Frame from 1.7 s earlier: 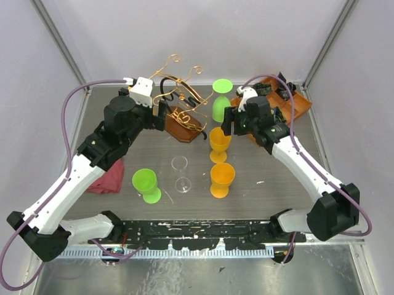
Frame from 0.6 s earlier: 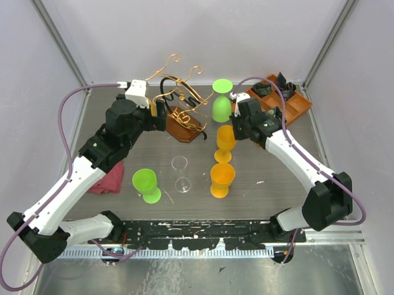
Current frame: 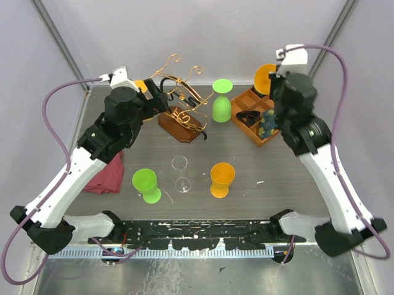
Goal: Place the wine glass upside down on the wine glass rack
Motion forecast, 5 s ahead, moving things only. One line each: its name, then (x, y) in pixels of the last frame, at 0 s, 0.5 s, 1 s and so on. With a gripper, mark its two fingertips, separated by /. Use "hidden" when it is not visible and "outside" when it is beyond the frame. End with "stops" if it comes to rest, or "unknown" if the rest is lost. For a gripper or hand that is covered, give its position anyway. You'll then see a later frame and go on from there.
orange plastic wine glass: (268, 80) (224, 75) (183, 72) (177, 79) (174, 82) (171, 83) (168, 84) (144, 78) (130, 114) (144, 126) (150, 123)
robot's left gripper: (143, 101)/(165, 94) (156, 94)/(160, 76) (164, 86)/(156, 69) (169, 85)/(163, 72) (168, 79)/(165, 73) (168, 80)/(163, 70) (159, 72)/(159, 72) (131, 59)/(131, 59) (122, 95)/(122, 95) (144, 112)/(144, 112) (151, 109)/(151, 109)
robot's right gripper: (281, 75)/(281, 75) (241, 54)/(242, 53) (204, 64)/(204, 64) (196, 72)/(197, 71) (194, 76)/(194, 76) (191, 78)/(191, 77) (188, 80)/(190, 78) (192, 85)/(205, 75) (205, 81)/(222, 73) (211, 83)/(228, 74) (215, 85)/(232, 76)

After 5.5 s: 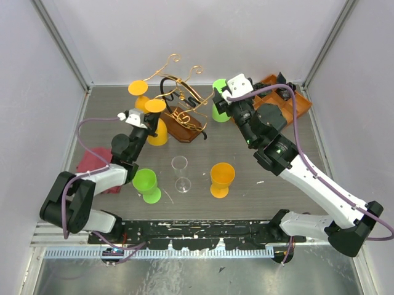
orange plastic wine glass: (156, 123) (160, 118) (164, 113) (160, 113) (159, 114) (163, 115) stops
orange plastic wine glass: (222, 179) (222, 179) (222, 179) (222, 179) (222, 179) (222, 179) (222, 179) (222, 179) (222, 179) (222, 179) (229, 157)
robot's left gripper: (158, 110)/(158, 110) (166, 104)/(166, 104) (166, 100)/(166, 100) (159, 98)/(159, 98) (158, 102)/(158, 102) (160, 102)/(171, 106) (146, 109)/(162, 112) (121, 106)/(142, 108) (119, 93)/(141, 96) (127, 94)/(148, 97) (128, 94)/(148, 97)
robot's right gripper: (215, 87)/(232, 78) (217, 87)/(234, 78) (217, 89)/(234, 79) (215, 90)/(232, 81) (215, 91)/(231, 82) (215, 93)/(231, 83) (213, 97)/(231, 86) (204, 113)/(222, 102) (209, 146)/(226, 139) (225, 167)/(241, 165) (235, 166)/(235, 165)

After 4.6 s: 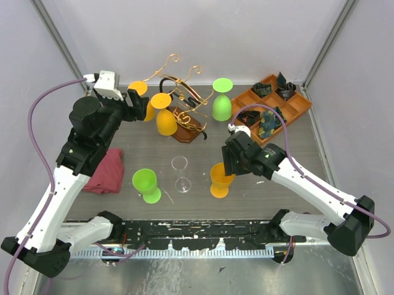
orange plastic wine glass: (222, 179) (231, 151) (235, 112) (217, 58) (176, 74) (162, 81) (158, 84) (155, 87) (154, 88) (154, 89) (148, 95)
robot's left gripper: (127, 94)/(148, 97) (128, 94)/(148, 96) (134, 86)/(153, 87) (137, 78)/(149, 68) (137, 84)/(135, 69) (149, 82)/(146, 70) (148, 80)/(145, 69) (149, 83)/(147, 73) (147, 78)/(146, 74) (147, 76)/(146, 73) (148, 63)/(149, 62)
robot's right gripper: (227, 170)/(241, 168) (236, 159)/(237, 159) (263, 108)/(263, 108) (234, 58)/(235, 58) (193, 70)/(193, 70) (178, 78)/(178, 78) (174, 80)/(174, 80) (169, 84)/(169, 84) (170, 84)/(171, 83) (170, 85)/(170, 85) (160, 104)/(173, 88)

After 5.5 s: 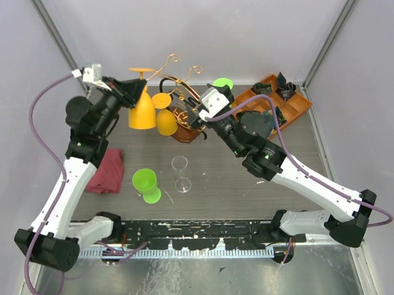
orange plastic wine glass: (142, 102) (145, 118) (157, 119) (165, 125) (169, 132) (172, 134) (175, 134) (178, 135) (184, 134) (187, 132) (178, 129)
robot's left gripper: (143, 79)/(144, 79) (142, 98)/(142, 98) (159, 105)/(159, 105) (169, 113)/(169, 113) (174, 121)/(174, 121) (177, 122)/(177, 122) (178, 123)/(178, 124) (180, 126)/(180, 126) (189, 124)/(189, 124) (189, 121)/(189, 121) (178, 118)/(178, 118)
robot's right gripper: (186, 103)/(206, 84) (191, 107)/(211, 89) (191, 108)/(212, 89) (191, 109)/(212, 91) (191, 109)/(212, 90) (191, 109)/(212, 90) (189, 110)/(209, 91) stops

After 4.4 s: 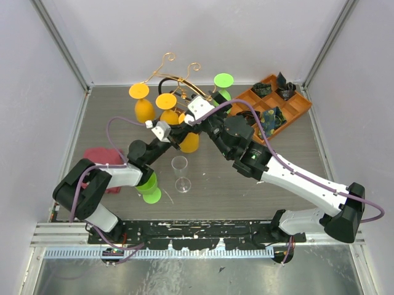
orange plastic wine glass: (169, 115) (169, 114) (169, 114) (170, 115) (171, 115) (171, 115) (170, 115) (168, 114) (167, 114) (161, 111) (159, 110)
orange plastic wine glass: (188, 133) (180, 130) (174, 130) (168, 131) (160, 133) (158, 131) (157, 128) (156, 127) (155, 127) (153, 127) (152, 127)
orange plastic wine glass: (143, 104) (144, 105) (144, 105) (144, 105) (144, 105) (144, 105) (144, 105) (142, 103) (142, 101) (140, 96) (140, 94)
robot's left gripper: (191, 122)/(191, 122) (179, 118)/(179, 118) (176, 120)/(176, 120) (169, 122)/(169, 122) (162, 124)/(162, 124) (161, 124)/(161, 124) (160, 119)/(160, 119) (159, 118)/(159, 118) (158, 118)/(158, 118) (155, 118)/(155, 118) (154, 117)/(154, 117)
robot's right gripper: (189, 109)/(208, 91) (189, 110)/(209, 91) (189, 110)/(209, 91) (187, 110)/(207, 92) (192, 113)/(213, 95) (197, 110)/(219, 95) (203, 106)/(227, 97) (196, 112)/(219, 104) (187, 113)/(209, 106) (177, 113)/(199, 105) (174, 112)/(195, 104)

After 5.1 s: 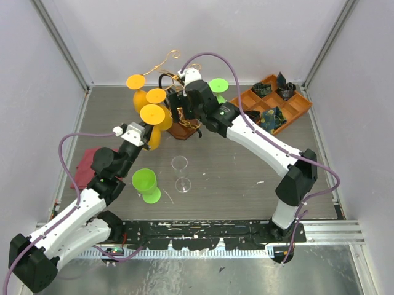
orange plastic wine glass: (159, 110) (160, 110) (159, 109) (159, 109) (159, 109) (157, 108) (154, 104) (152, 103) (150, 101) stops
orange plastic wine glass: (151, 127) (157, 130) (170, 134) (179, 134) (184, 129) (183, 124) (175, 120) (168, 119) (160, 118) stops
orange plastic wine glass: (140, 95) (141, 96) (141, 96) (141, 95) (140, 95) (140, 93) (139, 89) (139, 87) stops
green plastic wine glass: (218, 100) (218, 100) (218, 100) (217, 100) (217, 100) (216, 101) (213, 102) (211, 103) stops
green plastic wine glass: (147, 186) (147, 186) (147, 186) (146, 185) (146, 181) stops
robot's left gripper: (154, 117)/(154, 117) (159, 121)/(159, 121) (174, 125)/(174, 125) (182, 126)/(182, 126) (186, 119)/(186, 119) (184, 114)/(184, 114) (175, 109)/(175, 109) (165, 107)/(165, 107) (157, 107)/(157, 107) (160, 107)/(160, 107) (157, 106)/(157, 106)
robot's right gripper: (173, 112)/(195, 104) (177, 104)/(201, 96) (189, 96)/(214, 88) (192, 93)/(218, 85) (194, 92)/(220, 84) (194, 91)/(220, 83) (193, 91)/(219, 83) (191, 92)/(217, 84) (191, 92)/(217, 84) (191, 99)/(216, 90) (195, 97)/(220, 89)

